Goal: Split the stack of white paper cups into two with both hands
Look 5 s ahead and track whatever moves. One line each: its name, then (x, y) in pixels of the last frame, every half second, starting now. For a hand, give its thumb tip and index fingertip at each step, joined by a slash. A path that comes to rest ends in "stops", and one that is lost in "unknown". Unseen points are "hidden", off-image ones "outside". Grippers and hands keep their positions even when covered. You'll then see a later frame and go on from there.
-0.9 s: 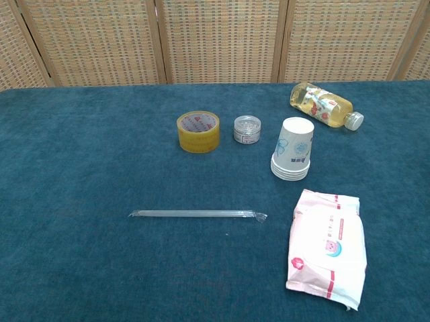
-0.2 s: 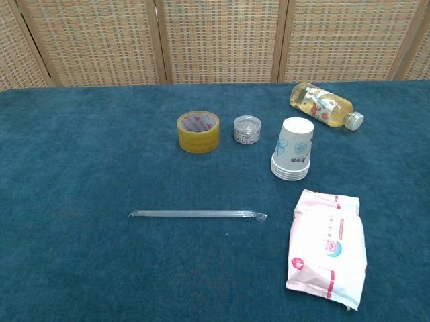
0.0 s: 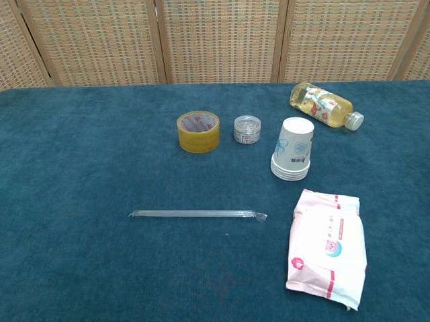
white paper cup stack: (294, 145) (294, 145) (294, 145) (294, 145) (294, 145) (293, 144) (292, 137) (284, 104) (264, 45) (249, 26) (242, 26)
white paper cup stack with blue flowers: (292, 152) (292, 152) (292, 152) (292, 152) (292, 152) (292, 150) (290, 144) (279, 112) (256, 53) (239, 34) (232, 34)
left hand: outside outside outside outside outside outside outside outside outside (28, 135)/(23, 51) (78, 102)/(81, 50)
right hand: outside outside (359, 129)/(330, 81) (324, 132)/(297, 92) (310, 139)/(287, 105) (310, 146)/(291, 116) (309, 139)/(294, 111) (301, 109)/(294, 74) (287, 51)/(287, 13) (273, 31)/(277, 0) (265, 30)/(272, 0)

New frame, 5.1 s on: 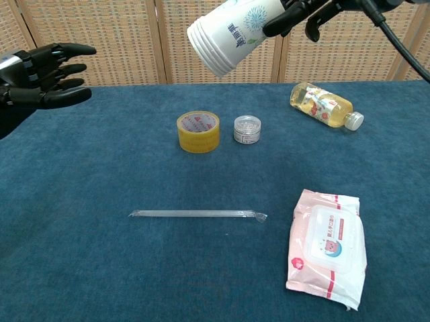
white paper cup stack: (241, 27) (236, 30) (225, 34) (227, 40) (228, 41) (230, 44) (231, 43) (241, 42) (265, 52) (306, 87) (362, 121)
white paper cup stack with blue flowers: (231, 34) (227, 38) (215, 42) (217, 47) (219, 49) (220, 51) (213, 54) (196, 64) (157, 75) (128, 93) (86, 129)
left hand: (91, 93)/(95, 50) (140, 82)/(147, 58) (170, 82)/(176, 60) (190, 80)/(194, 60) (196, 76)/(199, 64) (198, 77)/(201, 67) (191, 75)/(194, 67) (173, 80)/(176, 71) (134, 88)/(138, 80) (105, 101)/(105, 96) (69, 139)/(68, 133)
right hand: (263, 31)/(271, 0) (259, 35)/(266, 0) (249, 38)/(255, 1) (250, 44)/(256, 6) (252, 46)/(258, 7) (254, 48)/(260, 10) (256, 49)/(262, 11) (267, 50)/(273, 13) (290, 59)/(294, 20) (330, 93)/(328, 55) (384, 126)/(378, 92)

